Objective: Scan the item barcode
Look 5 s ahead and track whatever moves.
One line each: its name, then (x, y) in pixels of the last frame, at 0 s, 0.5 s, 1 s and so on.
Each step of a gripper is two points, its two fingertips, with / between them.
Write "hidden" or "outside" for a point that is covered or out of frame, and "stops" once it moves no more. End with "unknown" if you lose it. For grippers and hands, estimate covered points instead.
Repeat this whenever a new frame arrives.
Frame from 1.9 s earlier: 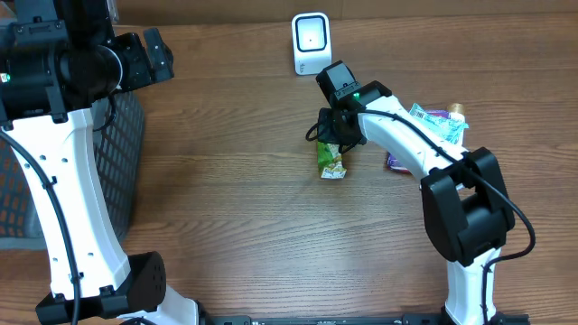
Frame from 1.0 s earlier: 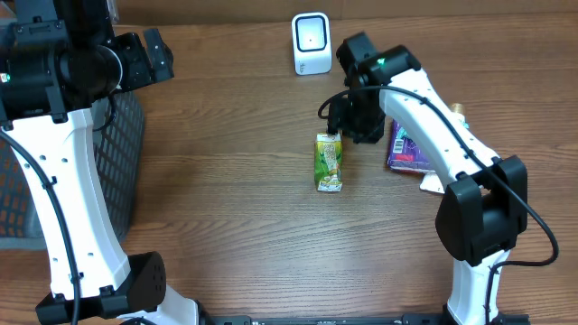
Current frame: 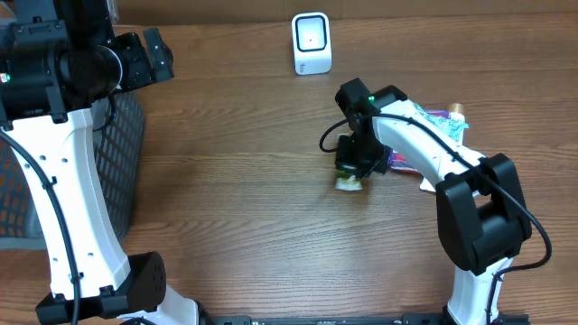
robot's right gripper: (354, 176)/(354, 176) (367, 172)/(370, 172) (321, 189)/(340, 179) (312, 147)/(344, 144) (340, 149)/(374, 151) (334, 168)/(368, 166) (334, 175)/(365, 171) (348, 171)/(357, 170) (330, 162)/(359, 160) (360, 144)/(372, 144) (356, 158)/(366, 159)

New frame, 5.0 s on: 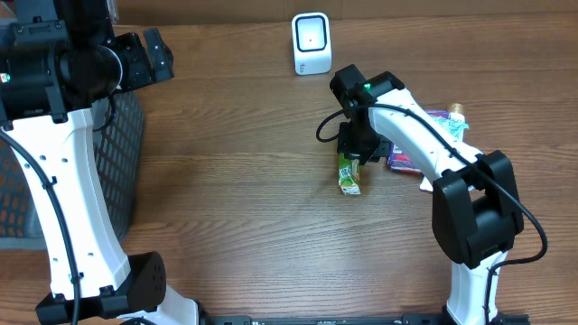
green snack packet: (350, 166) (342, 165) (334, 165) (328, 164) (327, 164) (327, 117) (331, 74) (337, 53) (342, 39) (346, 29) (350, 20)
robot's right gripper: (356, 158)/(366, 159) (335, 165)/(344, 165) (341, 152)/(365, 157) (329, 174)/(349, 179) (328, 173)/(328, 173) (326, 124)/(326, 124) (345, 76)/(345, 77) (344, 64)/(344, 64) (340, 77)/(340, 77) (347, 83)/(347, 83) (352, 38)/(352, 38)

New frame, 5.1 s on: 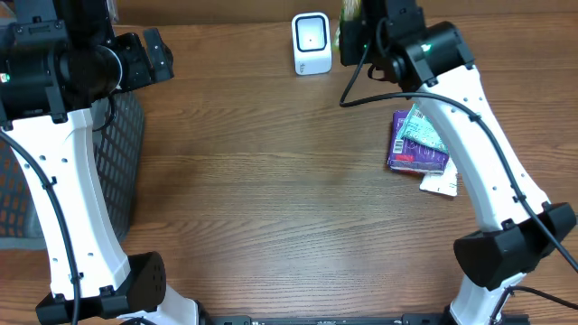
green snack packet: (350, 18) (328, 18) (306, 18) (300, 28) (290, 36) (416, 76) (470, 141) (462, 178) (467, 197) (477, 214) (477, 214)
robot's right gripper: (355, 32)/(355, 32) (340, 18)/(340, 18) (321, 28)/(321, 28) (320, 44)/(320, 44) (300, 66)/(300, 66) (427, 89)/(427, 89) (489, 137)/(489, 137) (452, 170)/(463, 179) (460, 140)/(483, 156) (496, 119)/(537, 139) (507, 153)/(568, 173)

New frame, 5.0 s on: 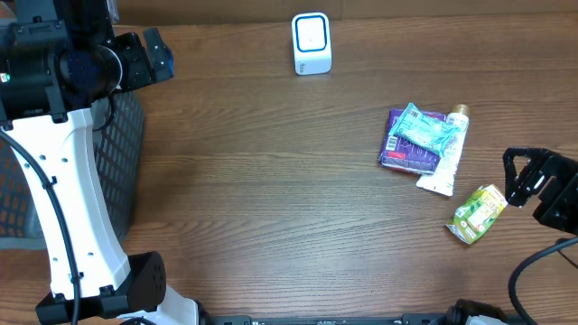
robot's left gripper: (113, 76)/(167, 57) (113, 76)/(167, 57) (113, 76)/(167, 57) (113, 76)/(167, 57) (113, 76)/(167, 57) (113, 76)/(167, 57) (113, 77)/(167, 58) (104, 108)/(168, 103) (148, 166)/(204, 173) (163, 188)/(213, 194) (163, 188)/(213, 194)
robot's right gripper: (507, 153)/(568, 173) (496, 127)/(568, 123) (438, 161)/(496, 147) (423, 183)/(476, 171) (417, 189)/(468, 177) stops

